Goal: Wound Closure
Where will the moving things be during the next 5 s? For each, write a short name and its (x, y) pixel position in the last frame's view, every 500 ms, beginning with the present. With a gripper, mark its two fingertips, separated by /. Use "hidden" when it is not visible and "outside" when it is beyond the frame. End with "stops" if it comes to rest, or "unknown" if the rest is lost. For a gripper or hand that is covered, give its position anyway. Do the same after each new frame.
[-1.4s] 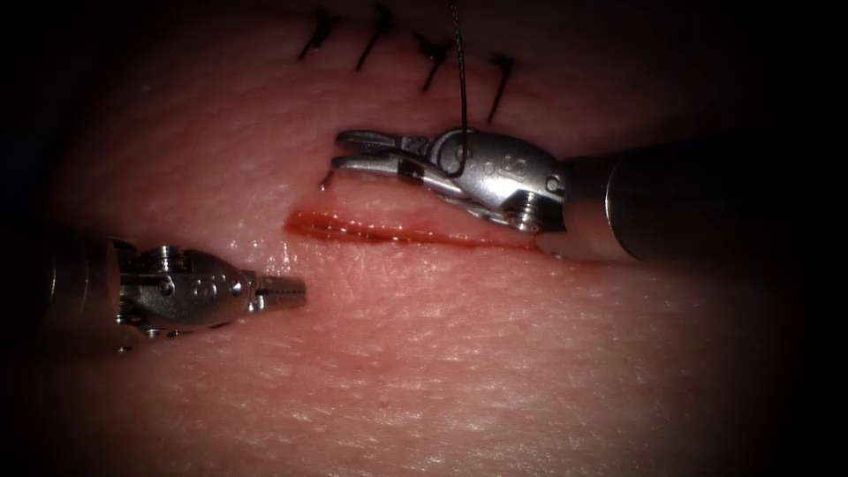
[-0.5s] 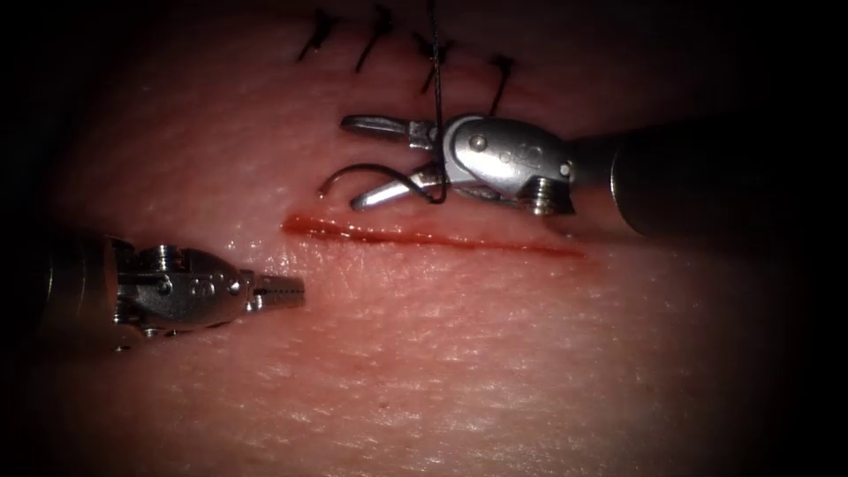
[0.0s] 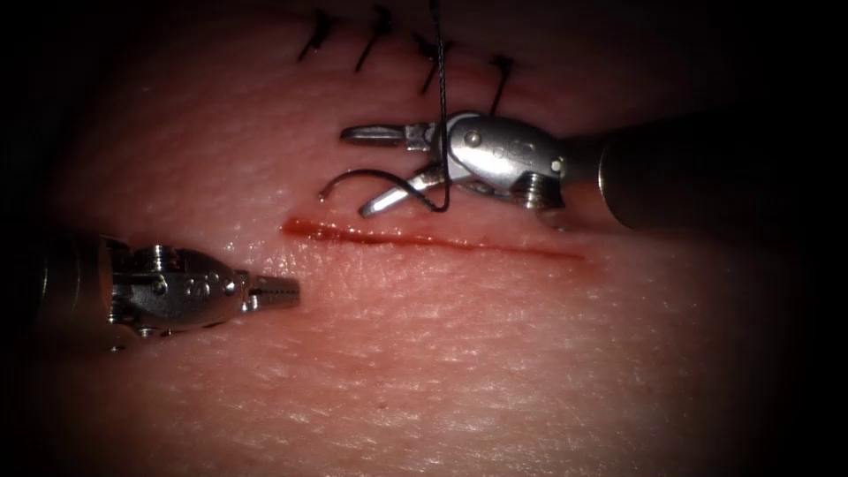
curved suture needle: (362, 184) (363, 170) (364, 157) (363, 143) (357, 129) (349, 114) (337, 99) (338, 110) (342, 106) (342, 131) (338, 159)
black suture thread: (443, 109) (450, 102) (458, 95) (459, 89) (437, 81) (412, 70) (384, 55) (375, 62) (368, 64) (360, 80) (354, 93)
left gripper: (298, 284)/(298, 302) (302, 278)/(302, 296) (306, 272)/(306, 291) (310, 265)/(310, 284) (313, 253)/(314, 271) (316, 245)/(317, 263) (313, 253)/(315, 271) (310, 257)/(311, 276) (306, 261)/(307, 278) stops
right gripper: (342, 134)/(362, 212) (341, 128)/(355, 187) (340, 122)/(348, 162) (339, 113)/(342, 138) (337, 93)/(338, 119) (334, 69)/(333, 96) (328, 40)/(326, 64) (325, 53)/(323, 78) (330, 49)/(327, 76) (329, 74)/(326, 98) (325, 101)/(323, 126)

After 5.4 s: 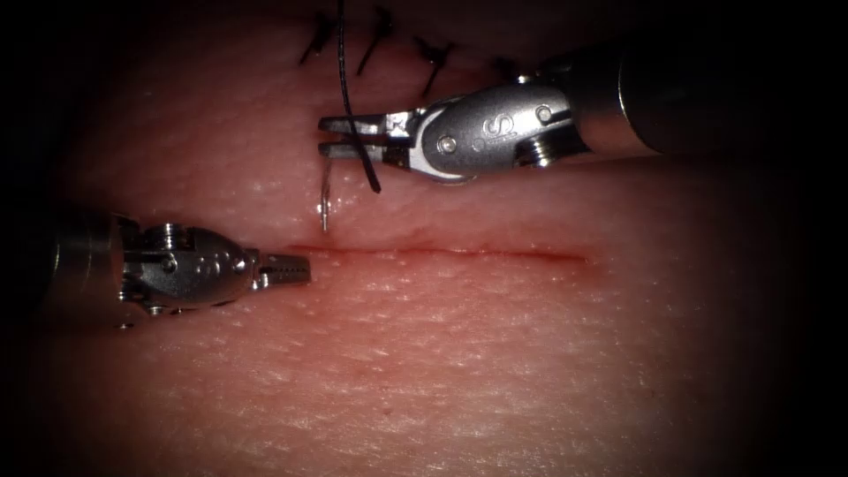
curved suture needle: (337, 179) (337, 192) (334, 205) (331, 216) (341, 196) (334, 186) (331, 192) (329, 200) (333, 253) (332, 268) (332, 259)
black suture thread: (346, 98) (342, 103) (334, 107) (326, 110) (326, 93) (311, 69) (299, 55) (295, 44) (281, 72) (245, 90) (239, 85)
left gripper: (309, 261)/(310, 278) (311, 264)/(313, 282) (311, 267)/(313, 285) (311, 269)/(313, 288) (330, 289)/(331, 309) (338, 295)/(338, 315) (334, 298)/(333, 318) (329, 301)/(329, 321) (324, 298)/(324, 319) (319, 295)/(319, 314) (316, 295)/(316, 313)
right gripper: (319, 123)/(319, 150) (318, 139)/(318, 164) (315, 154)/(315, 179) (313, 166)/(313, 191) (317, 140)/(317, 164) (305, 114)/(306, 136) (303, 121)/(302, 140) (301, 129)/(299, 148) (305, 191)/(301, 210) (307, 196)/(299, 238) (307, 169)/(301, 223)

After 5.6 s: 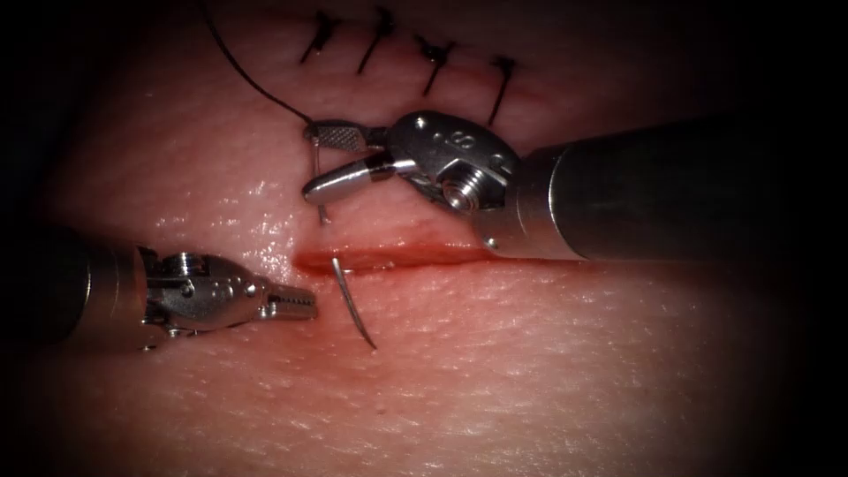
curved suture needle: (334, 245) (333, 264) (333, 282) (333, 269) (333, 260) (336, 257) (339, 253) (338, 250) (340, 254) (344, 276) (346, 287)
black suture thread: (241, 73) (239, 88) (236, 103) (215, 111) (211, 107) (214, 106) (217, 103) (226, 102) (219, 115) (201, 141) (201, 149)
left gripper: (314, 295)/(314, 314) (313, 297)/(313, 316) (313, 299)/(313, 318) (312, 297)/(312, 317) (304, 280)/(308, 322) (316, 274)/(325, 357) (340, 277)/(352, 380) (370, 293)/(377, 352) (389, 300)/(393, 329) (390, 313)/(392, 340) (392, 322)/(393, 348)
right gripper: (306, 133)/(305, 195) (314, 166)/(311, 208) (323, 200)/(318, 221) (353, 159)/(344, 208) (386, 148)/(376, 208) (394, 160)/(386, 222) (401, 171)/(393, 232) stops

